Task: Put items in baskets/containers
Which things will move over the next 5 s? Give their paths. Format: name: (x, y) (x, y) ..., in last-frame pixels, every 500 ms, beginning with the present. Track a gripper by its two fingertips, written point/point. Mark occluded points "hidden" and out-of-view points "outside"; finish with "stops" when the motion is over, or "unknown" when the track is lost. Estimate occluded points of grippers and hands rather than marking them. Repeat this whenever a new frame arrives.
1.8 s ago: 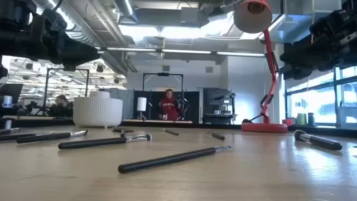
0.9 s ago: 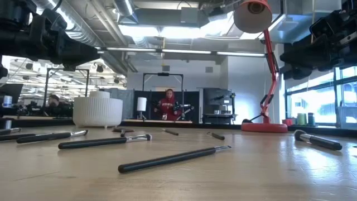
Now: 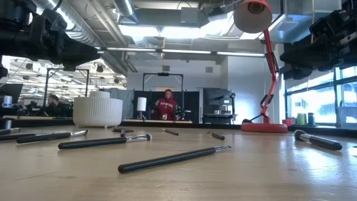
robot's left gripper: (100, 57)/(97, 52) (100, 57)/(97, 52) (100, 57)/(97, 52) (101, 42)/(100, 38) (90, 49)/(94, 43) (84, 54)/(89, 49) (90, 57)/(94, 53) (95, 65)/(99, 62) (96, 70)/(100, 68) stops
robot's right gripper: (283, 57)/(281, 59) (283, 56)/(281, 57) (272, 51)/(272, 53) (269, 57)/(270, 58) (272, 80)/(273, 81) (271, 101)/(272, 101) (279, 116)/(281, 118) (284, 87)/(286, 88) (296, 112)/(299, 113) (303, 125)/(315, 127) (290, 126)/(308, 130)

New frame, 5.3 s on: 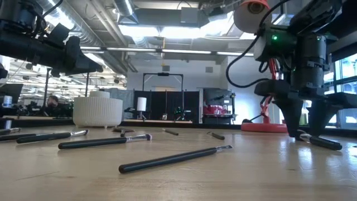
thick black makeup brush: (318, 141) (283, 115) (189, 77) (124, 79) (112, 78) (107, 94) (102, 99) (101, 99) hidden (101, 99) (101, 99)
fluffy black makeup brush: (123, 132) (123, 132) (123, 132) (123, 132) (123, 132) (123, 132) (123, 132) (123, 132) (123, 132) (123, 128) (113, 92)
robot's left gripper: (96, 71)/(100, 68) (96, 70)/(100, 68) (91, 62)/(96, 60) (79, 55)/(85, 54) (78, 57)/(85, 57) (80, 57)/(85, 57) (82, 58)/(88, 58) stops
robot's right gripper: (297, 140)/(317, 142) (271, 130)/(272, 130) (168, 65)/(168, 66) (119, 55)/(120, 55) (111, 63)/(111, 63) (107, 64)/(113, 66) (123, 76)/(130, 79) (118, 119)/(128, 121) (115, 129)/(125, 131) (118, 136)/(119, 136) (117, 80)/(117, 80)

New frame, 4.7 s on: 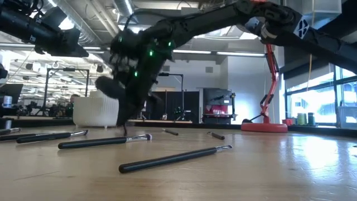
fluffy black makeup brush: (123, 126) (106, 69) (106, 78) (105, 86) (104, 92) (102, 94) stops
robot's left gripper: (83, 56)/(88, 56) (83, 55)/(88, 55) (82, 55)/(88, 55) (82, 55)/(88, 55) (82, 56)/(88, 55) (83, 58)/(88, 58) (84, 58)/(89, 58) (85, 59)/(90, 59) (92, 77)/(95, 76) (97, 98)/(100, 93) (98, 111)/(99, 105)
robot's right gripper: (119, 123)/(119, 123) (110, 55)/(110, 55) (112, 44)/(112, 44) (111, 59)/(111, 59) (107, 70)/(113, 70) (113, 54)/(121, 57) (117, 72)/(125, 75) (112, 59)/(120, 65) (146, 16)/(148, 28) (161, 33)/(167, 39) (175, 40)/(182, 44)

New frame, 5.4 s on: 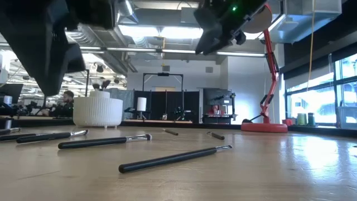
black brush with silver ferrule: hidden hidden hidden hidden hidden hidden hidden hidden (122, 56) (115, 70) (108, 74)
robot's left gripper: (53, 93)/(41, 76) outside (70, 67)/(54, 25) (51, 122)/(35, 102) outside outside outside (135, 52)/(135, 52) (143, 30)/(143, 30) (125, 48)/(125, 48) (114, 55)/(114, 55)
robot's right gripper: (196, 54)/(203, 55) (197, 49)/(203, 52) (202, 62)/(206, 68) (195, 54)/(196, 65) (195, 59)/(196, 68) (197, 63)/(198, 71) (199, 66)/(200, 74) (205, 79)/(209, 83) (207, 79)/(212, 81) (219, 96)/(223, 96) (211, 88)/(214, 91)

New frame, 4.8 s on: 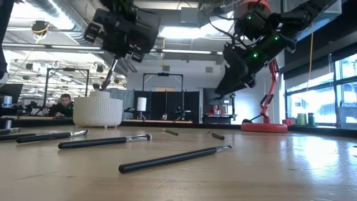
black brush with silver ferrule: (110, 74) (106, 75) (103, 85) (101, 95) (101, 95) hidden hidden hidden hidden hidden (101, 95)
slim angled makeup brush: (52, 136) (52, 136) (52, 136) (52, 136) (52, 136) (52, 136) (52, 136) (52, 136) (65, 121) (87, 94) (108, 68)
thin black makeup brush: (18, 136) (18, 136) (18, 136) (18, 136) (18, 136) (18, 136) (18, 136) (18, 136) (15, 136) (11, 135) (7, 134)
robot's left gripper: (117, 53)/(117, 53) (110, 56)/(110, 56) (103, 64)/(106, 65) (106, 67)/(112, 71) (106, 78)/(114, 80) (76, 120)/(82, 125) (93, 122)/(101, 126) (83, 134)/(91, 139) (78, 138)/(78, 138) (124, 63)/(124, 63) (118, 46)/(118, 46)

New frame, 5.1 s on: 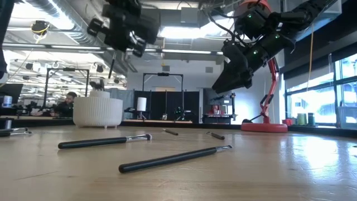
slim angled makeup brush: (113, 63) (107, 71) (103, 81) (104, 94) stops
slim round-tipped makeup brush: (104, 142) (104, 142) (104, 142) (104, 142) (104, 142) (104, 142) (103, 142) (94, 140) (102, 93) (107, 60) (103, 64)
robot's left gripper: (117, 50)/(117, 50) (111, 61)/(111, 61) (108, 65)/(110, 65) (114, 74)/(119, 77) (166, 102)/(169, 102) (152, 138)/(161, 139) (149, 139)/(157, 139) (140, 144)/(141, 144) (121, 83)/(121, 83) (111, 39)/(111, 39) (101, 52)/(101, 52)
robot's right gripper: (213, 90)/(216, 93) (213, 89)/(215, 92) (212, 89)/(214, 91) (215, 92)/(216, 94) (215, 84)/(216, 88) (217, 71)/(217, 77) (218, 73)/(218, 79) stops

